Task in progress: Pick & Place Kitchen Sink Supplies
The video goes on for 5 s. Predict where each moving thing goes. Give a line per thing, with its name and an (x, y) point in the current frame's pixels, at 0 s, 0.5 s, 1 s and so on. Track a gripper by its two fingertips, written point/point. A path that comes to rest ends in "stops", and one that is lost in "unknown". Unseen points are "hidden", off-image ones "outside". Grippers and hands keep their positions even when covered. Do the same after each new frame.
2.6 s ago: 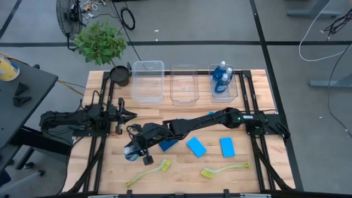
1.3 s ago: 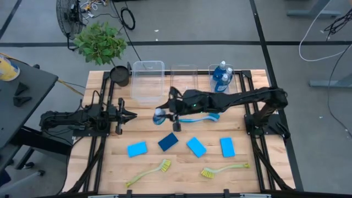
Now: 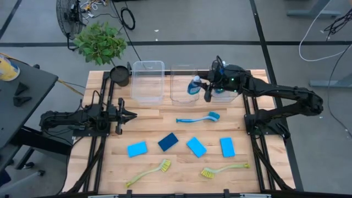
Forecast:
blue dish soap bottle: (194, 86) (206, 80) (215, 76) (222, 84) (222, 85) (223, 87) (223, 89) stops
robot's right gripper: (194, 81)/(196, 77) (206, 73)/(208, 68) (217, 70)/(220, 66) (223, 75)/(226, 71) (224, 80)/(227, 77) (225, 81)/(228, 78) (223, 84)/(225, 81) stops

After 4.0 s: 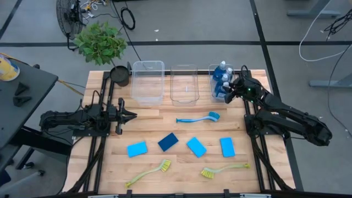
robot's right gripper: (223, 86)/(226, 84) (223, 84)/(226, 82) (222, 85)/(225, 83) (221, 86)/(226, 82) (221, 86)/(226, 82) (221, 86)/(226, 82) (219, 87)/(227, 81) (222, 80)/(230, 73) (230, 74)/(238, 64) (226, 81)/(230, 72) (216, 90)/(219, 80)

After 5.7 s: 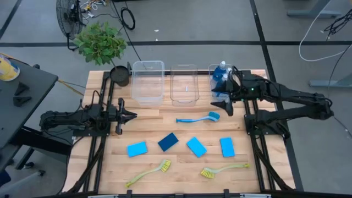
robot's right gripper: (210, 104)/(212, 91) (209, 114)/(208, 101) (200, 119)/(200, 106) (196, 133)/(195, 120) (195, 144)/(195, 131) (197, 149)/(199, 137) (197, 150)/(201, 139) (196, 148)/(200, 139) (197, 151)/(197, 139) (195, 148)/(189, 138) (197, 148)/(190, 140)

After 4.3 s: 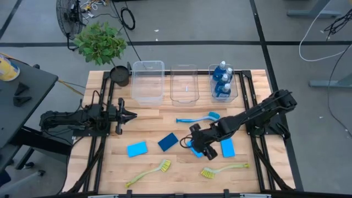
robot's right gripper: (197, 151)/(191, 141) (197, 148)/(190, 139) (196, 146)/(189, 138) (194, 143)/(189, 138) (192, 147)/(188, 142) (189, 147)/(184, 141) (192, 146)/(187, 141) (194, 146)/(190, 141) (193, 145)/(191, 142) stops

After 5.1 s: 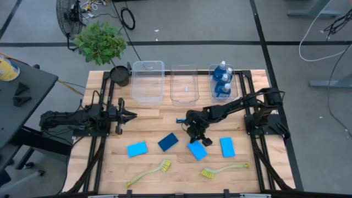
light blue sponge: (197, 150) (191, 134) (185, 113) (182, 82) (186, 74) (184, 81) (183, 89) (181, 94) stops
robot's right gripper: (191, 143)/(191, 143) (188, 133)/(188, 133) (184, 103)/(184, 103) (186, 70)/(186, 70) (188, 67)/(188, 67) (184, 77)/(184, 77) (182, 84)/(182, 84) (180, 87)/(180, 87) (180, 88)/(180, 86) (180, 85)/(181, 81) (179, 89)/(180, 83)

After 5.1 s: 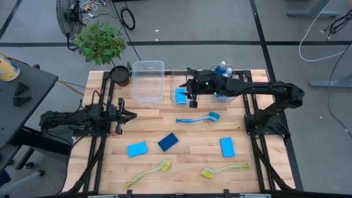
robot's right gripper: (179, 93)/(179, 87) (178, 121)/(176, 115) (176, 122)/(176, 115) (180, 129)/(180, 122) (178, 132)/(179, 126) (176, 137)/(177, 132) (175, 140)/(178, 134) (173, 141)/(176, 135) (173, 144)/(176, 138) (171, 136)/(175, 130) (170, 135)/(173, 129)

